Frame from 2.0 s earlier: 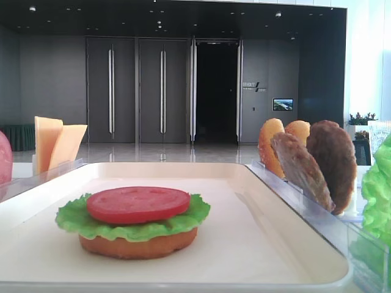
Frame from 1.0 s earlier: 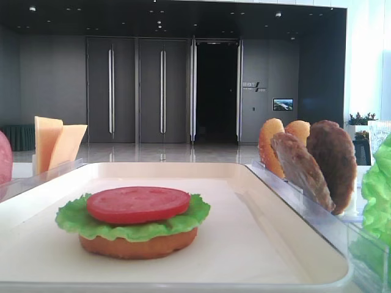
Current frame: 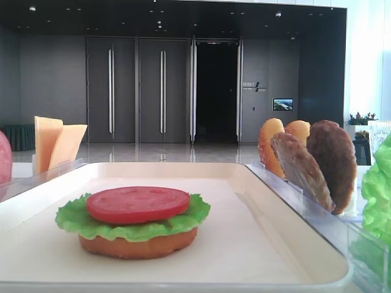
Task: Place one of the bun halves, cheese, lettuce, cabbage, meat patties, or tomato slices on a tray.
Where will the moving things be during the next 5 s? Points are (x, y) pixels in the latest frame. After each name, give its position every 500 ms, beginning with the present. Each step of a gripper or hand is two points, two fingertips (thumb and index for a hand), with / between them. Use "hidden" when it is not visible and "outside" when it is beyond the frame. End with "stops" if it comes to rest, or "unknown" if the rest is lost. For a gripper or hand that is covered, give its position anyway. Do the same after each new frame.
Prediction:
robot's right gripper: outside outside outside outside (367, 18)/outside (264, 45)/(324, 53) (250, 66)/(308, 72) (242, 106)/(299, 108) (241, 123)/(295, 124) (247, 138)/(300, 137) (251, 141)/(303, 139)

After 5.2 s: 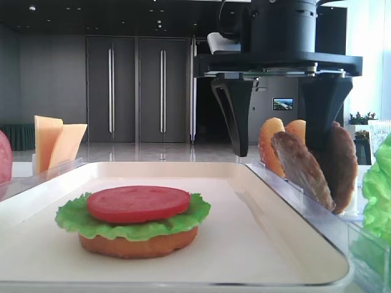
brown meat patty: (302, 172) (304, 171) (305, 171) (301, 165) (275, 138) (264, 101) (273, 67) (299, 29) (280, 12) (214, 5) (153, 7)
robot's right gripper: (252, 153)/(304, 149) (258, 153)/(303, 149) (278, 151)/(296, 149) (287, 150)/(298, 148) (272, 124)/(283, 123) (254, 67)/(264, 68) (259, 50)/(269, 51) outside outside outside outside

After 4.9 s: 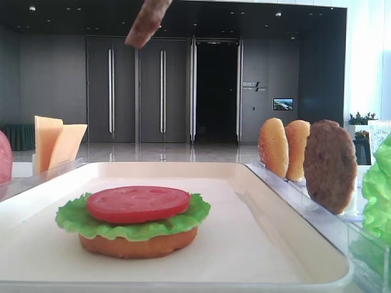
brown meat patty: (158, 0) (128, 51) (116, 94) (114, 127) (116, 149) (129, 139) (121, 136) (108, 146) (111, 160) (120, 158) (125, 160)
robot's right gripper: outside (141, 24)/(152, 36) (130, 65)/(141, 76) (126, 94)/(137, 104) (128, 117)/(139, 127) (140, 107)/(149, 117) (137, 106)/(147, 117) (124, 116)/(134, 127) (127, 129)/(137, 139) (139, 126)/(149, 137) (141, 132)/(150, 142)

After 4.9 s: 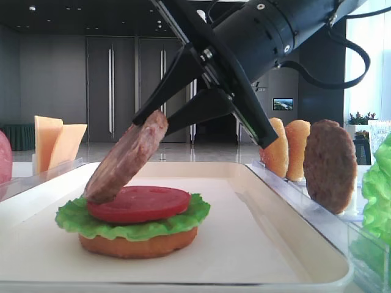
brown meat patty: (126, 157) (122, 167) (122, 167) (130, 171) (136, 176) (139, 181) (144, 192) stops
robot's right gripper: (141, 128)/(150, 138) (141, 140)/(151, 150) (141, 140)/(151, 150) (139, 138)/(153, 154) (127, 124)/(165, 167) (123, 120)/(170, 173) (148, 106)/(199, 152) (182, 55)/(231, 89) (254, 54)/(298, 69) outside outside

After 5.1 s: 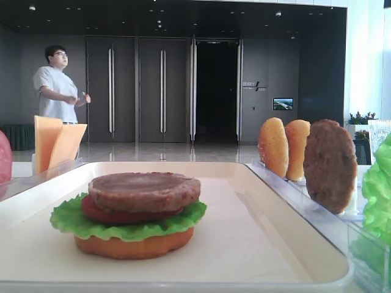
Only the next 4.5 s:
hand on the left: (78, 98)/(77, 101) (65, 124)/(62, 127) (172, 81)/(175, 88) (191, 112)/(189, 116) (227, 121)/(225, 126) (306, 139)/(302, 146) (380, 143)/(377, 151) outside outside outside
hand on the right: (84, 93)/(89, 98) (125, 123)/(127, 126) (171, 108)/(172, 112) (212, 107)/(215, 111) outside outside outside outside outside outside

